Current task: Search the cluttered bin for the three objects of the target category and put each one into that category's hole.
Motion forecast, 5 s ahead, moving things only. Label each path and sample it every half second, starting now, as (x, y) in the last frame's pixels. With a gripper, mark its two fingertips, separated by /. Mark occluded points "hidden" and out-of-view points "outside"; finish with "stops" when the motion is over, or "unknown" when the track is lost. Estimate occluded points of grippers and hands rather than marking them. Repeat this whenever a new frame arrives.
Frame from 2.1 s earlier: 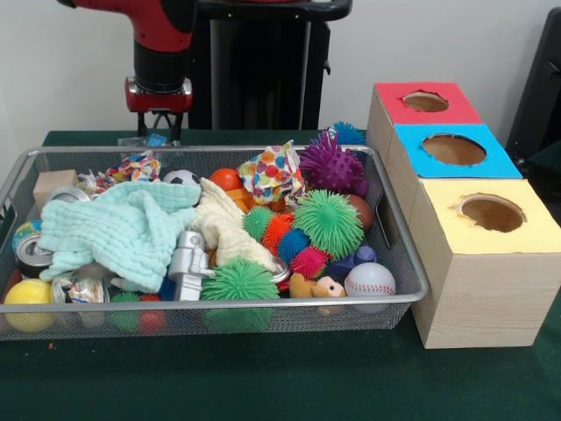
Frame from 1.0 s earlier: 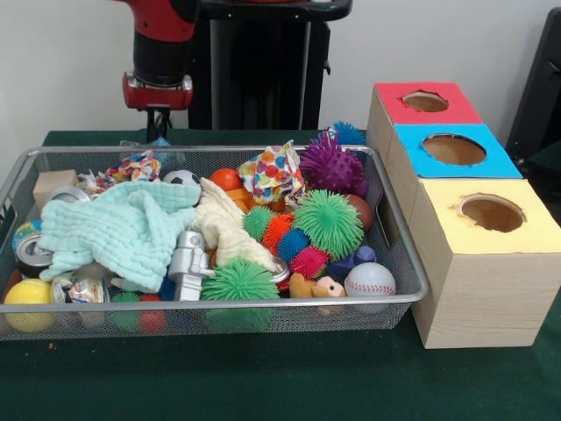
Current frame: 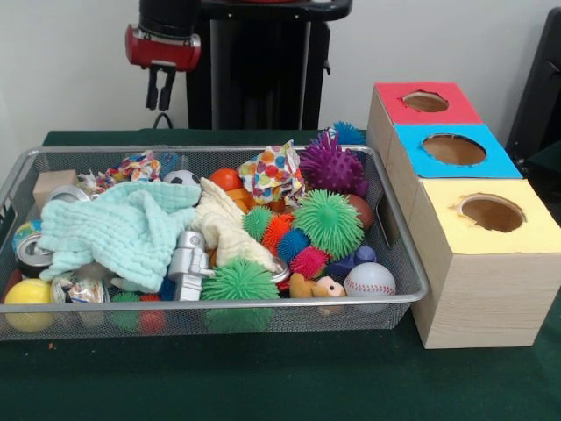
crumpled clear plastic bottle with blue label: (153, 164) (153, 164) (153, 164) (153, 164) (153, 164) (153, 164) (153, 164) (152, 164) (143, 166) (127, 168) (124, 168)
gripper: (151, 111)/(151, 111) (166, 118)/(140, 116) (186, 131)/(161, 131) (203, 138)/(179, 141) (201, 144)/(178, 148) (188, 149)/(165, 152) (182, 150)/(159, 152) (165, 147)/(142, 148) (152, 169)/(127, 169) (134, 174)/(112, 173) (130, 174)/(113, 174)

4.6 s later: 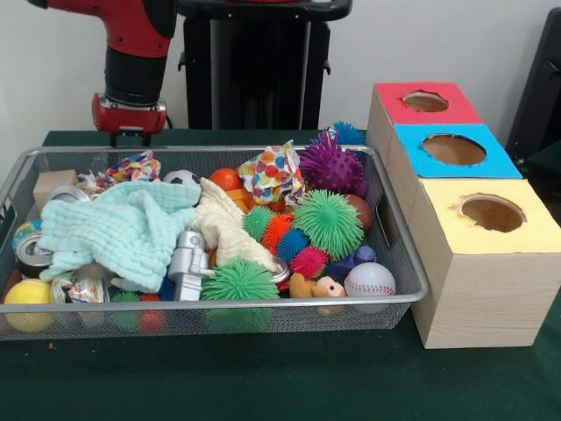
crumpled clear plastic bottle with blue label: (124, 168) (124, 168) (143, 147) (177, 103) (201, 91) (274, 78) (328, 59) (371, 45) (420, 52) (446, 73) (448, 94)
gripper: (137, 173)/(111, 173) (130, 174)/(113, 174) (134, 165)/(124, 165) (172, 109)/(172, 109) (186, 85)/(186, 85) (254, 75)/(254, 75) (321, 58)/(321, 58) (356, 38)/(356, 38) (406, 34)/(406, 34) (447, 52)/(447, 52) (458, 75)/(458, 75)

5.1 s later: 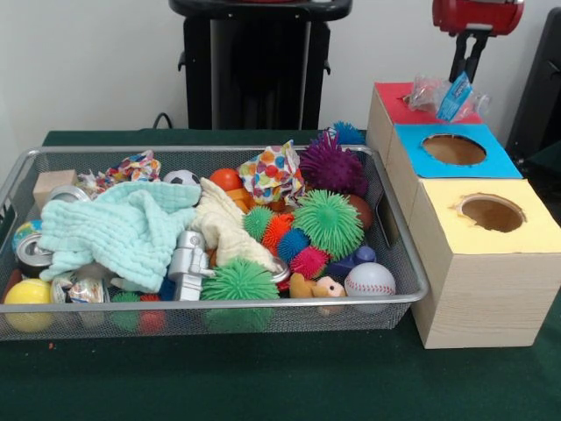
crumpled clear plastic bottle with blue label: (448, 97) (435, 105) (437, 106) (437, 106) (443, 110) (454, 117) (451, 120) (447, 120) (446, 118) stops
gripper: (457, 85)/(457, 85) (451, 101)/(451, 101) (452, 103)/(452, 103) (454, 103)/(454, 103) (457, 106)/(457, 106) (472, 116)/(472, 116) (478, 120)/(471, 119) (490, 120)/(461, 119) (489, 119)/(461, 118) (475, 81)/(447, 80) (465, 55)/(436, 53)

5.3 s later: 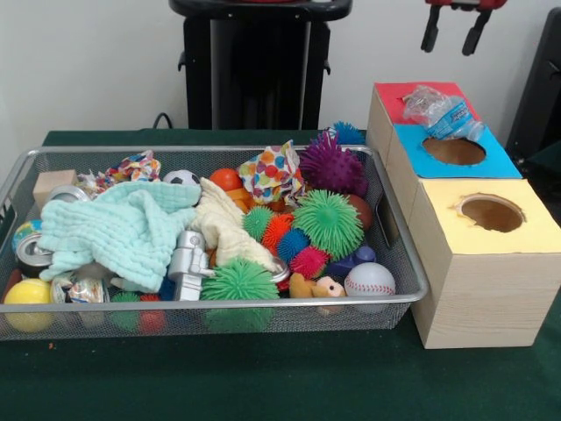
gripper: (458, 56)/(429, 54) (440, 58)/(413, 56) (427, 62)/(402, 60) (436, 80)/(412, 79) (440, 85)/(417, 84) (426, 96)/(404, 94) (422, 99)/(400, 97) (434, 76)/(413, 74) (445, 51)/(423, 49) (451, 77)/(428, 74) (451, 93)/(428, 90)

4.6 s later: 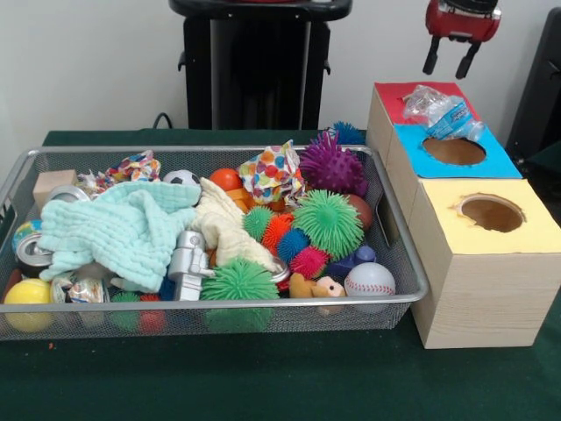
crumpled clear plastic bottle with blue label: (444, 114) (444, 114) (444, 114) (444, 114) (444, 114) (444, 114) (444, 114) (447, 121) (443, 134) (443, 141) (443, 140)
gripper: (451, 81)/(428, 79) (450, 95)/(426, 92) (443, 107)/(420, 104) (443, 107)/(420, 103) (456, 77)/(432, 73) (472, 62)/(446, 60) (456, 91)/(429, 88) (445, 115)/(417, 111) (453, 134)/(425, 131) (460, 147)/(431, 143) (464, 133)/(434, 130)

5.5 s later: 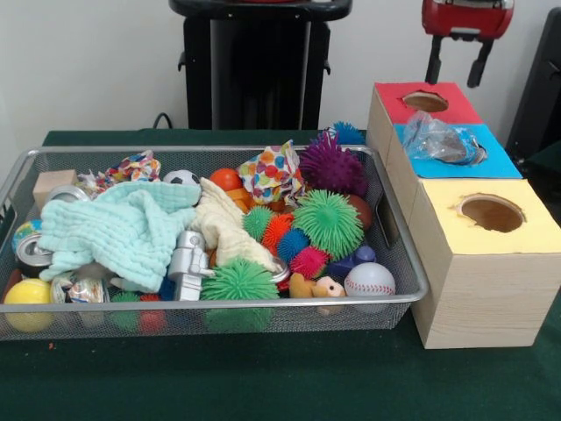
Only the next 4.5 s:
crumpled clear plastic bottle with blue label: (443, 140) (443, 140) (443, 140) (443, 140) (443, 140) (443, 140) (441, 144) (444, 149) (447, 155) hidden
gripper: (463, 92)/(433, 90) (448, 63)/(420, 62) (464, 67)/(435, 66) (495, 67)/(463, 67) (468, 79)/(468, 79) (448, 100)/(448, 100) (443, 129)/(443, 129) (454, 141)/(454, 141) (453, 154)/(453, 154) (450, 118)/(450, 118)

